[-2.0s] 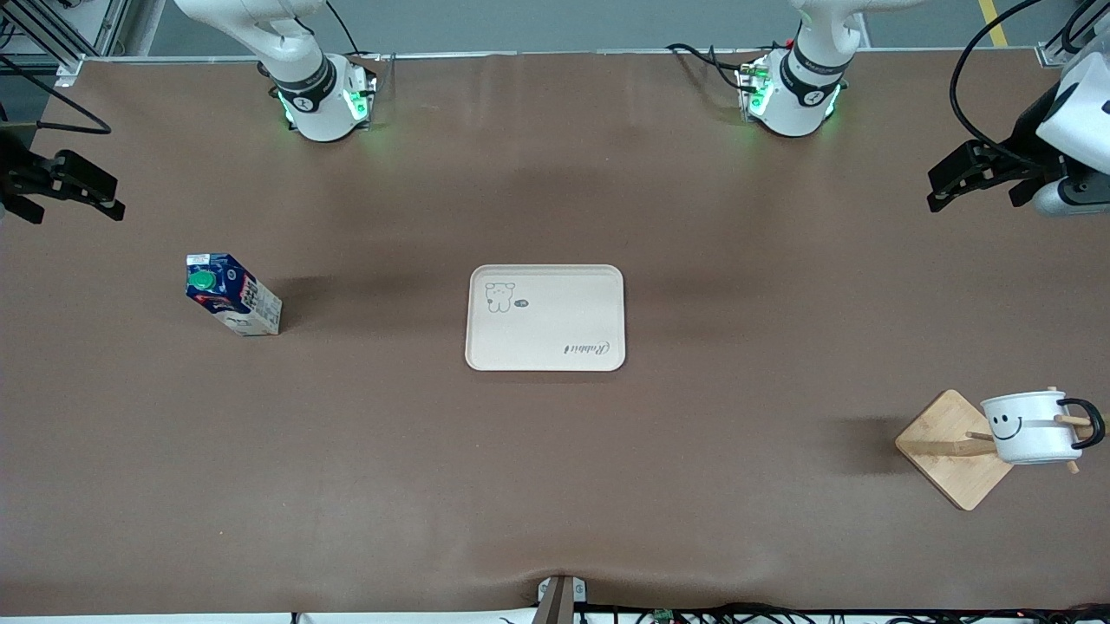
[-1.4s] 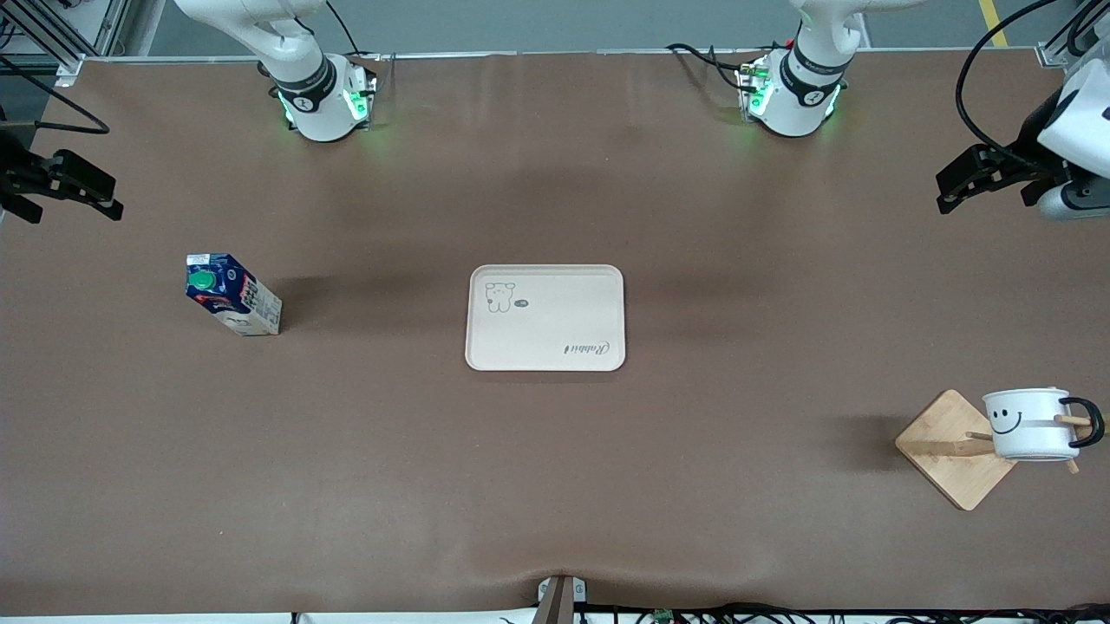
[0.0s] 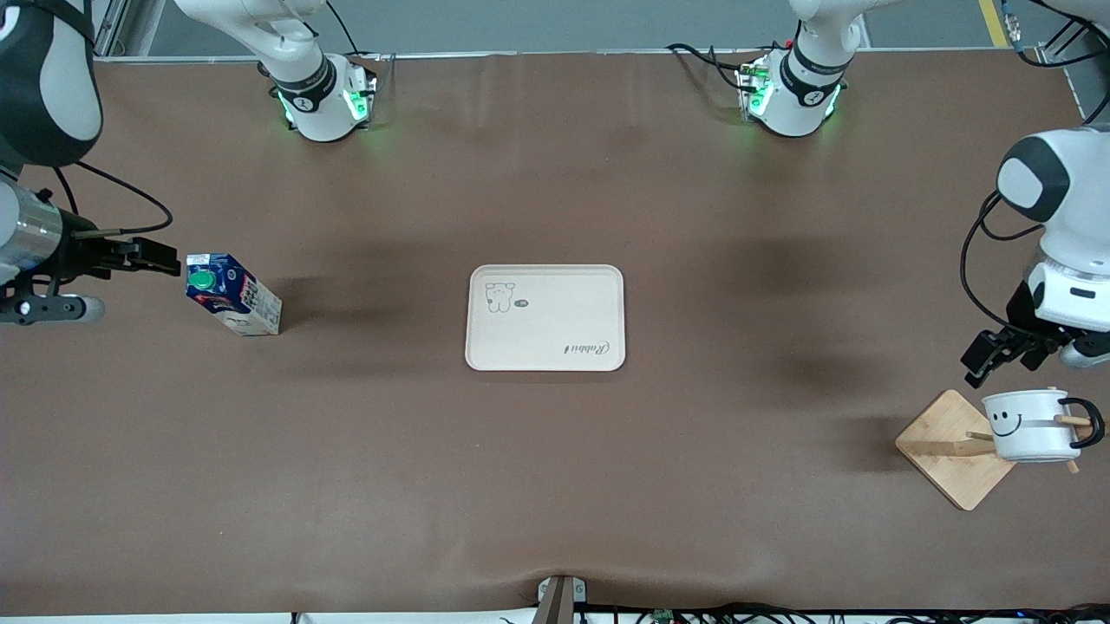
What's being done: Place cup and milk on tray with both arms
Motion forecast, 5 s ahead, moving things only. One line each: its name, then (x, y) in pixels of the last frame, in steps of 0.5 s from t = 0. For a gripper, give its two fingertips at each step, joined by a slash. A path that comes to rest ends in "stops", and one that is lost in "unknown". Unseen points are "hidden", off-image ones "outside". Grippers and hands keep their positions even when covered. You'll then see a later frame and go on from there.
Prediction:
white smiley mug: (1037, 426) (1037, 426) (1037, 426) (1040, 426) (1041, 429) (1032, 432) (1018, 426) (971, 409) (870, 387) (745, 357) (642, 337)
robot's left gripper: (975, 384)/(1026, 368) (972, 405)/(1020, 389) (972, 413)/(1013, 399) (981, 415)/(1004, 408) (993, 418)/(998, 416) (971, 423)/(976, 421) (960, 412)/(966, 411) (928, 395)/(933, 394) (829, 368)/(834, 367) (707, 345)/(711, 342) (612, 339)/(615, 335)
robot's right gripper: (112, 272)/(176, 269) (129, 286)/(189, 285) (162, 299)/(216, 297) (174, 294)/(226, 291) (175, 289)/(226, 286) (181, 288)/(231, 285) (186, 281)/(235, 279) (195, 279)/(231, 277) (193, 279)/(227, 277) (175, 276)/(211, 274) (171, 277)/(209, 276)

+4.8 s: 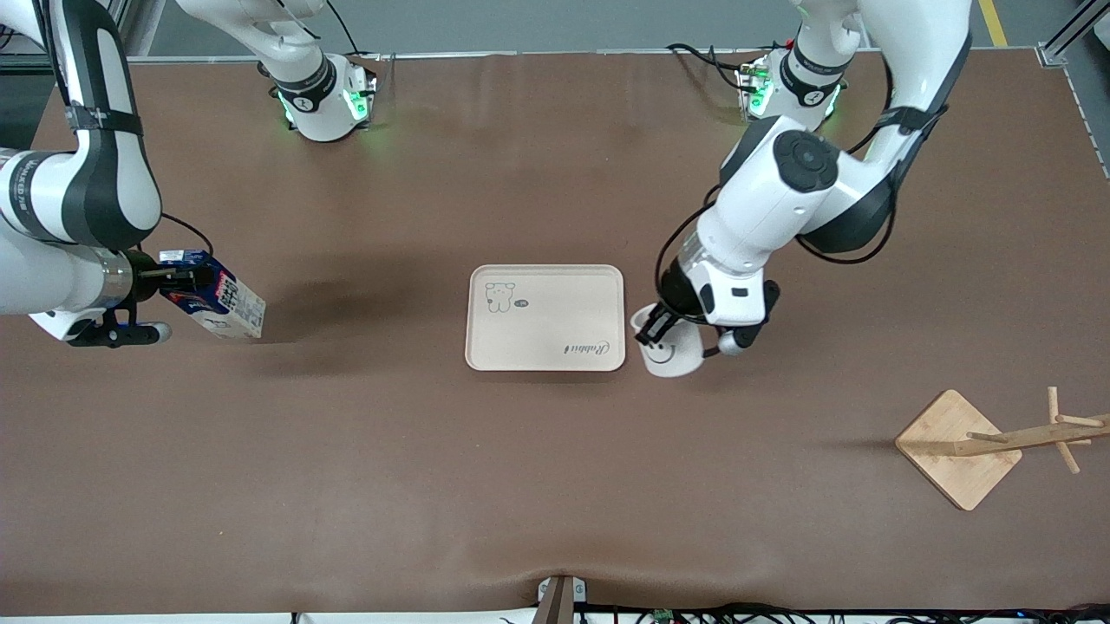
blue milk carton: (213, 295) (220, 289) (250, 286) (283, 281) (323, 276) (363, 272) (404, 269) (442, 274) (476, 290) (492, 291) (494, 288)
white smiley mug: (669, 341) (605, 331) (586, 291) (591, 265) (593, 288) (592, 291) stops
robot's left gripper: (640, 339)/(643, 336) (578, 331)/(580, 327) (551, 294)/(554, 291) (563, 267)/(567, 264) (565, 289)/(569, 287) (563, 298)/(567, 296) (553, 310)/(571, 295) (559, 318)/(598, 286) (712, 335)/(750, 297) (817, 336)/(864, 303) (886, 325)/(943, 299)
robot's right gripper: (173, 277)/(209, 276) (180, 272)/(218, 272) (211, 267)/(248, 269) (245, 259)/(282, 265) (288, 254)/(324, 262) (326, 252)/(361, 260) (374, 245)/(409, 254) (411, 257)/(446, 266) (454, 279)/(488, 286) (473, 271)/(507, 276) (470, 268)/(504, 273)

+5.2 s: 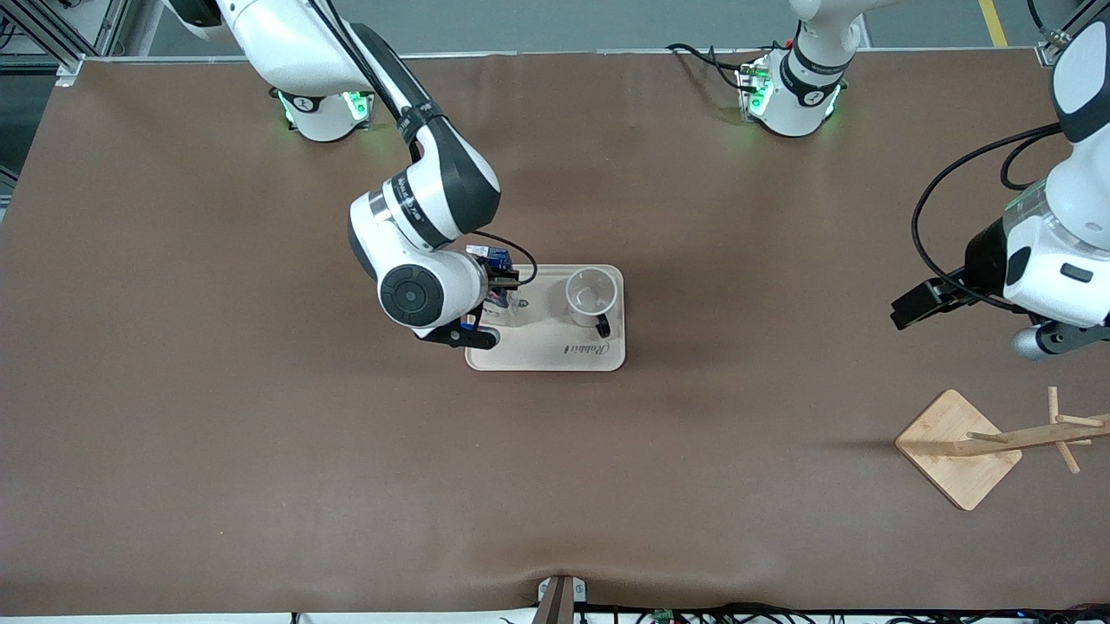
robot's left gripper: (898, 322)/(962, 299) (945, 274)/(1021, 260) (941, 238)/(1018, 226) (923, 232)/(996, 224) (916, 232)/(989, 224) (914, 232)/(987, 224) (911, 231)/(985, 224) (913, 229)/(986, 222) (918, 221)/(992, 216) stops
robot's right gripper: (471, 269)/(505, 273) (469, 274)/(512, 279) (465, 274)/(514, 280) (465, 277)/(515, 283) (441, 286)/(494, 294) (341, 296)/(393, 313) (245, 301)/(300, 318) (130, 297)/(186, 309) (94, 267)/(155, 268) (89, 228)/(153, 223) (67, 229)/(132, 222)

